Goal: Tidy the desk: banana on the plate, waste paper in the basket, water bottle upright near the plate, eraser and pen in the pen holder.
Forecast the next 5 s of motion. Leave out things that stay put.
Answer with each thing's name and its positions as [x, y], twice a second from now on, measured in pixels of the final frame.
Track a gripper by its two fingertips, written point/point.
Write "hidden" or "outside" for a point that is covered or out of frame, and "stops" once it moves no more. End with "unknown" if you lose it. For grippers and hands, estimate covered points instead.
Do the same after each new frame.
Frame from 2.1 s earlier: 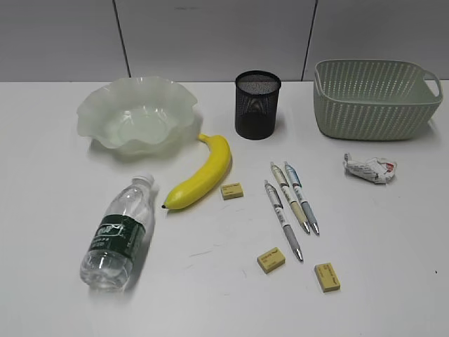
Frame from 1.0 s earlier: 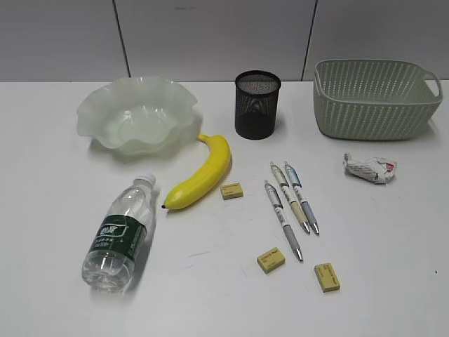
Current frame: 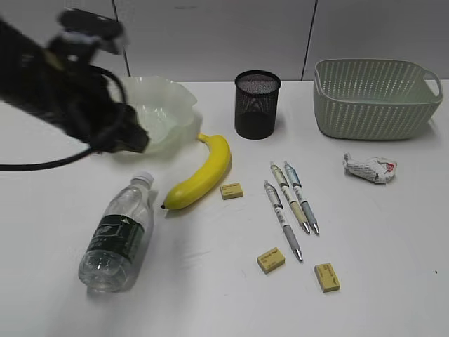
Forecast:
yellow banana: [202, 174] [202, 174] [204, 146] [196, 89] [141, 96] [141, 117] [135, 119] stops
robot's left gripper: [121, 136]/[138, 145] [187, 166]/[204, 176] [187, 187]/[203, 196] [193, 87]/[210, 94] [133, 113]/[153, 117] [118, 90]/[146, 96] outside outside stops
robot's right gripper: outside outside outside outside outside outside outside outside outside [396, 169]/[427, 159] [349, 172]/[370, 160]

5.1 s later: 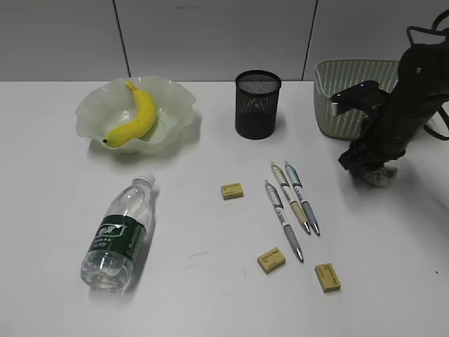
crumpled waste paper: [373, 171] [393, 106] [380, 89] [366, 108] stops
water bottle with green label: [119, 234] [119, 234] [119, 234] [119, 234] [119, 234] [119, 234] [117, 234] [112, 236] [108, 237] [105, 214] [104, 172]
robot's left gripper: outside outside outside outside outside outside [80, 160]/[107, 169] [126, 195]/[152, 199] [124, 205]/[143, 209] [123, 145]/[142, 148] [89, 139]/[109, 143]
robot's right gripper: [355, 172]/[366, 166] [385, 50]/[389, 48] [372, 55]/[401, 50] outside outside stops

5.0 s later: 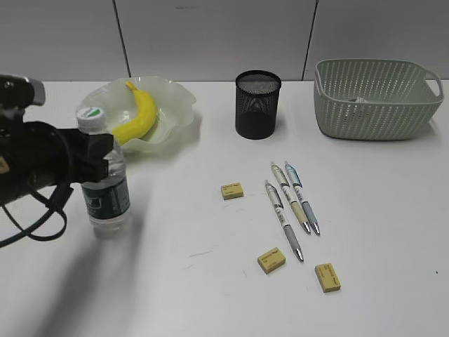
blue pen: [302, 198] [302, 198] [302, 198] [302, 198] [302, 198] [302, 198] [302, 198] [302, 180] [302, 114] [302, 49] [283, 53]
robot's left gripper: [89, 138]/[108, 142] [90, 138]/[110, 142] [62, 95]/[96, 104] outside outside stops
robot's right gripper: outside outside outside outside outside outside [331, 162]/[351, 158] [287, 166]/[304, 163] [287, 175]/[299, 173] [290, 73]/[299, 72] [264, 14]/[273, 12]

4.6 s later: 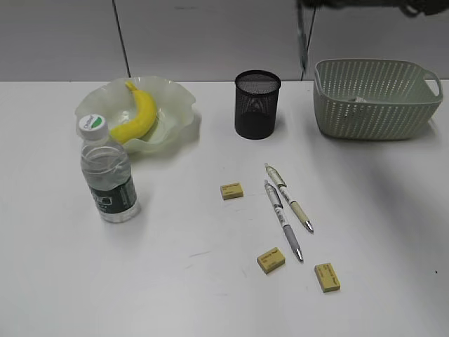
blue pen: [302, 30] [276, 62] [250, 95] [250, 95] [250, 95] [250, 95] hidden hidden [250, 95] stops
grey pen: [283, 220] [283, 220] [283, 220] [283, 220] [283, 220] [283, 220] [283, 220] [283, 220] [281, 221] [292, 151] [289, 68]
yellow eraser: [271, 260] [271, 260] [271, 260] [271, 260] [271, 260] [271, 260] [271, 260] [271, 260] [271, 260] [261, 260] [255, 260]
robot's left gripper: outside outside outside outside outside outside [274, 165]/[299, 176] [262, 188]/[285, 190] [264, 200]/[280, 201] [280, 184]/[285, 184] outside
robot's right gripper: outside [260, 37]/[270, 35] outside outside outside stops

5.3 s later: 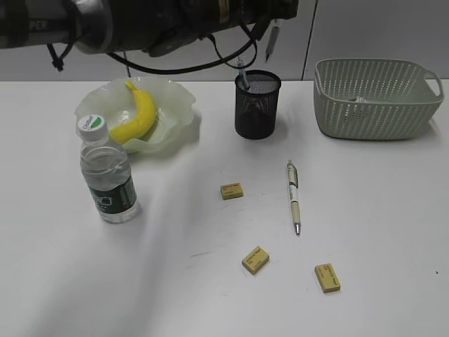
grey pen: [278, 22] [273, 56] [261, 93] stops
beige pen: [294, 197] [294, 197] [294, 197] [294, 197] [294, 197] [294, 197] [294, 197] [294, 197] [294, 197] [294, 197] [288, 156]
robot's left gripper: outside [281, 35]/[285, 36] [276, 43]/[287, 48] outside/[260, 5] outside outside outside stops
robot's right gripper: outside outside outside outside outside outside outside outside [383, 147]/[404, 141] [283, 162]/[313, 158] [284, 175]/[293, 174]

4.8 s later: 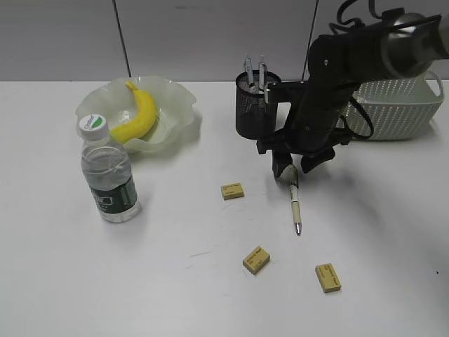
beige pen: [294, 197] [282, 113] [270, 29] [266, 51] [263, 73] [259, 95] [259, 95] [259, 95] [259, 95] [259, 95] hidden
robot's left gripper: outside outside outside outside outside outside outside [169, 80]/[186, 100] [243, 171]/[253, 189] [228, 179]/[237, 195] [259, 136]/[265, 142]
robot's right gripper: [276, 172]/[301, 170] [284, 118]/[292, 117] [269, 1]/outside [262, 34]/[287, 29] [418, 118]/[448, 106] outside outside stops

